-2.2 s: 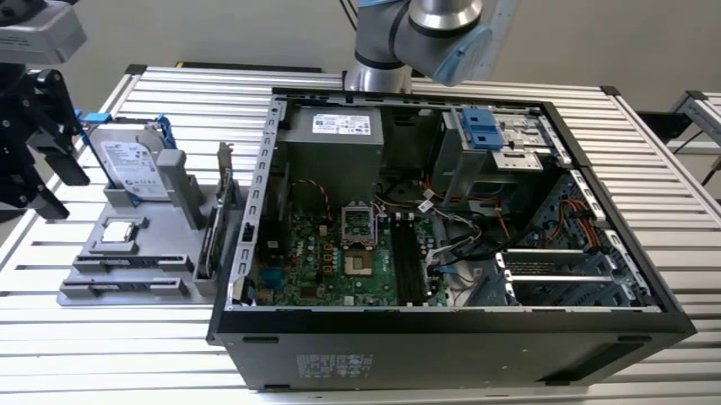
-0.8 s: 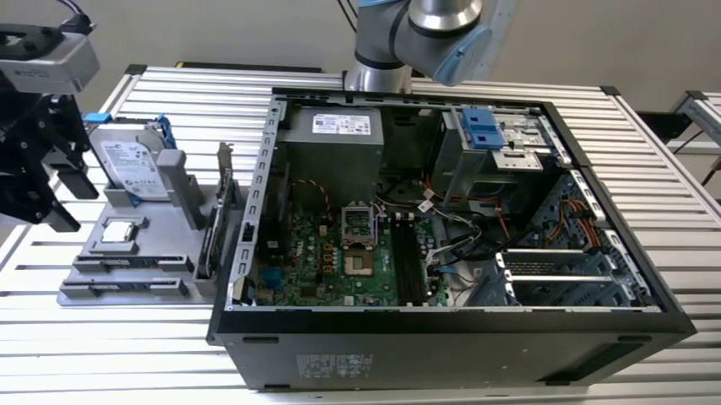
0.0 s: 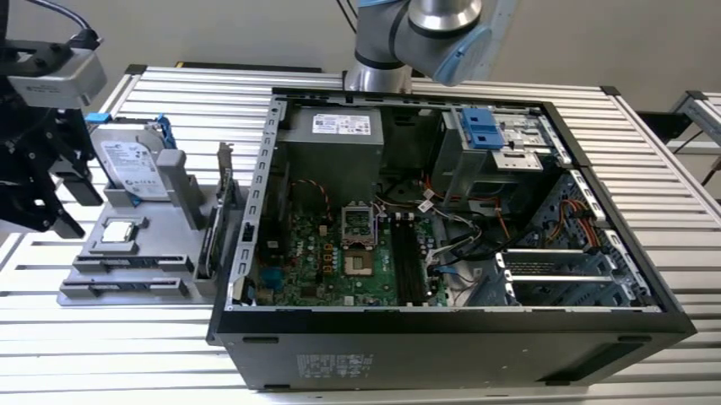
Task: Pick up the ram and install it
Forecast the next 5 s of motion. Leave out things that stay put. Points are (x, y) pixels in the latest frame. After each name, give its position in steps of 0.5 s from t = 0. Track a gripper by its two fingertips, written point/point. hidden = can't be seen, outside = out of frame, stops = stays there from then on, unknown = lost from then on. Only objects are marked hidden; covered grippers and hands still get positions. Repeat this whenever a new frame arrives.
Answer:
gripper: (56, 250)/(95, 183) (59, 253)/(96, 186) (62, 256)/(97, 189) (64, 259)/(99, 193) (67, 262)/(101, 196) (70, 265)/(103, 199) (72, 268)/(105, 202) (75, 270)/(107, 205) (77, 273)/(108, 208) (79, 275)/(110, 210) (81, 278)/(112, 213)

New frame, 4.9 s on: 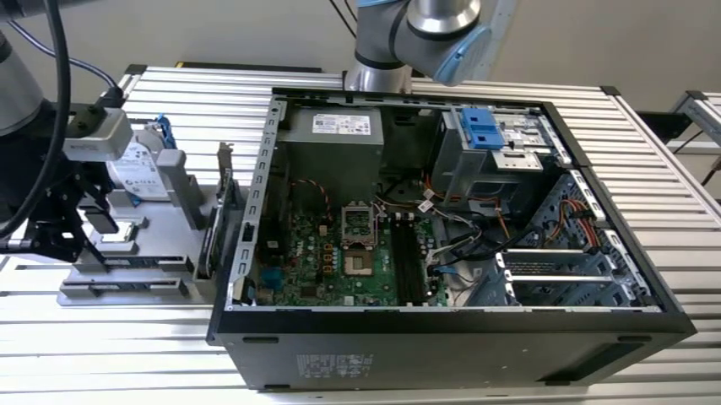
gripper: (81, 277)/(112, 212) (83, 279)/(113, 215) (85, 281)/(114, 217) (86, 283)/(115, 219) (88, 285)/(117, 221) (90, 287)/(118, 223) (92, 290)/(120, 226) (94, 293)/(121, 229) (95, 296)/(122, 233) (96, 299)/(123, 236) (99, 302)/(125, 239)

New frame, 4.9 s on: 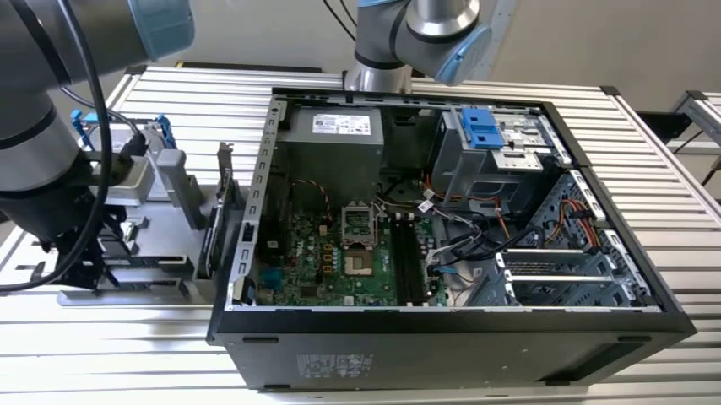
gripper: (98, 301)/(125, 238) (101, 303)/(127, 241) (103, 306)/(128, 243) (105, 308)/(130, 246) (108, 310)/(132, 248) (111, 312)/(134, 251) (113, 314)/(136, 253) (114, 315)/(137, 254) (130, 288)/(130, 288) stops

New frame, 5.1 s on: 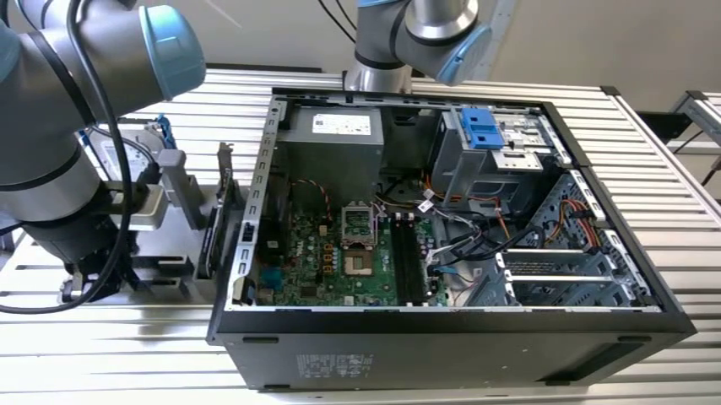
RAM stick: (122, 288) (122, 288) (122, 288) (122, 288) (122, 287) (120, 285) (119, 283) (117, 281) (115, 280) (113, 278) (111, 276)

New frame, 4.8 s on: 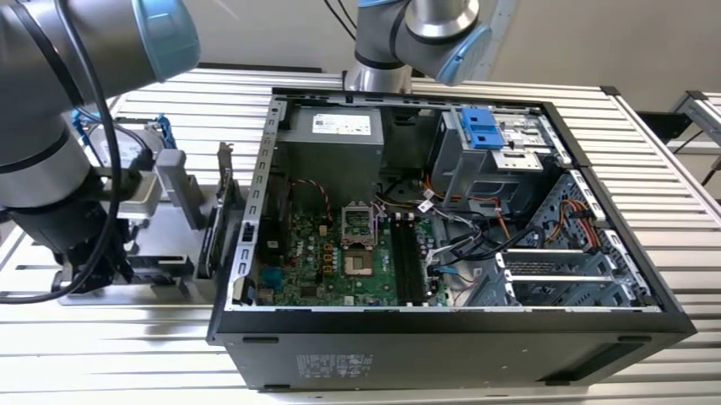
RAM stick: (112, 277) (110, 275) (109, 274) (107, 272) (105, 271) (104, 270) (103, 269) stops

